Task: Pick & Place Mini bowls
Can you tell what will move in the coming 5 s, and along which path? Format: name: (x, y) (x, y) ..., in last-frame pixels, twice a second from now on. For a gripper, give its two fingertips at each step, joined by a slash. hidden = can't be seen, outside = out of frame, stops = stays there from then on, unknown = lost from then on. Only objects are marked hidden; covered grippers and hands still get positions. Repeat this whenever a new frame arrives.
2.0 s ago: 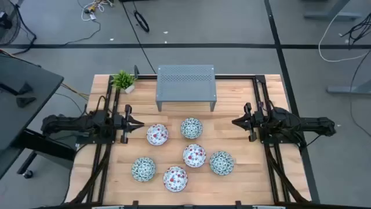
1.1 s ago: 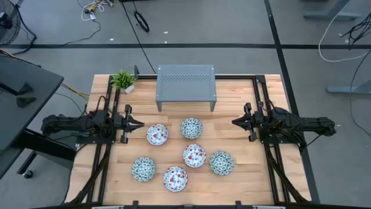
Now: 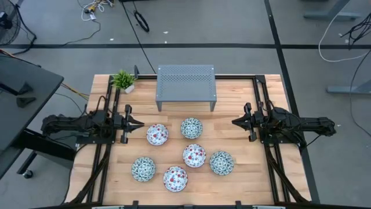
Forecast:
robot's right gripper: (232, 123)/(232, 122) (232, 123)/(232, 122) (232, 123)/(232, 122) (232, 123)/(232, 122) (232, 123)/(232, 122) (238, 117)/(237, 116) (265, 102)/(264, 101) (298, 87)/(297, 85) (328, 68)/(327, 67) (348, 45)/(348, 45) (342, 28)/(341, 28)

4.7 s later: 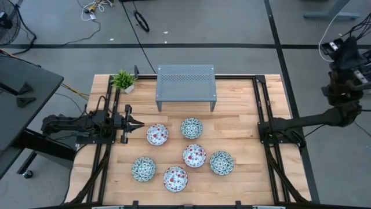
robot's right gripper: (351, 36)/(351, 36) (324, 32)/(324, 31) (274, 69)/(274, 69) (249, 99)/(248, 99) (241, 111)/(241, 111) (235, 115)/(234, 115) (232, 123)/(232, 123) (225, 135)/(225, 135) (216, 149)/(216, 149) (217, 156)/(217, 155) (221, 159)/(220, 156)

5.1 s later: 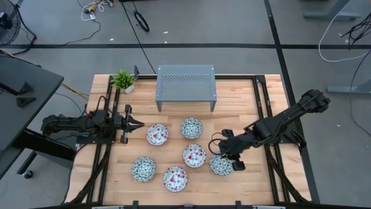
green patterned mini bowl: (221, 163) (221, 163) (221, 163) (221, 162) (221, 161) (221, 160) (221, 163) (222, 163) (224, 161) (220, 148) (216, 130)
robot's right gripper: (222, 159)/(221, 156) (227, 157)/(227, 154) (227, 158)/(228, 152) (222, 155)/(223, 149) (221, 155)/(222, 150) (224, 154)/(224, 151) (223, 155)/(223, 154) (222, 155)/(222, 155) (224, 152)/(224, 152) (220, 140)/(220, 140) (217, 119)/(217, 119)

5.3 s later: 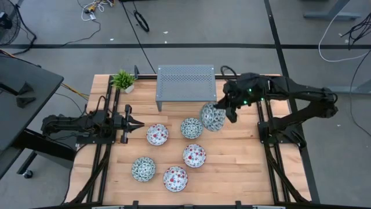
green patterned mini bowl: (213, 116) (202, 92) (202, 85) (202, 77) (202, 75) (203, 76) (203, 75) (202, 74) (203, 76) stops
robot's right gripper: (214, 106)/(214, 106) (205, 83)/(205, 83) (202, 71)/(202, 71) (205, 67)/(205, 67) (210, 73)/(210, 73) (209, 74)/(209, 74) (209, 73)/(209, 73) (209, 74)/(209, 74) (210, 75)/(210, 75) stops

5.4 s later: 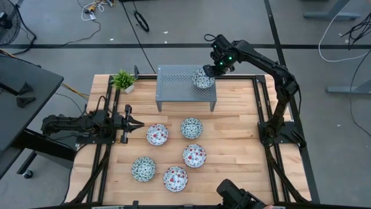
robot's right gripper: (209, 77)/(212, 76) (208, 77)/(213, 76) (212, 75)/(216, 73) (216, 72)/(220, 70) (214, 81)/(217, 78) (210, 102)/(212, 96) (204, 113)/(206, 108) (193, 121)/(195, 117) (188, 124)/(192, 120) (175, 129)/(179, 127) (175, 134)/(180, 134)

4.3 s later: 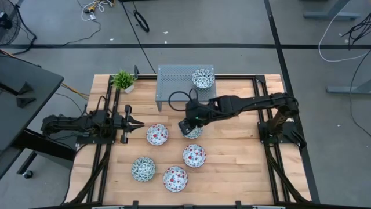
robot's right gripper: (183, 125)/(187, 122) (171, 134)/(175, 132) (184, 136)/(189, 135) (194, 132)/(199, 132) (199, 130)/(205, 130) (199, 127)/(205, 127) (198, 131)/(203, 130) (194, 131)/(199, 132) (194, 134)/(199, 135) (196, 132)/(201, 134) (197, 134)/(203, 135)

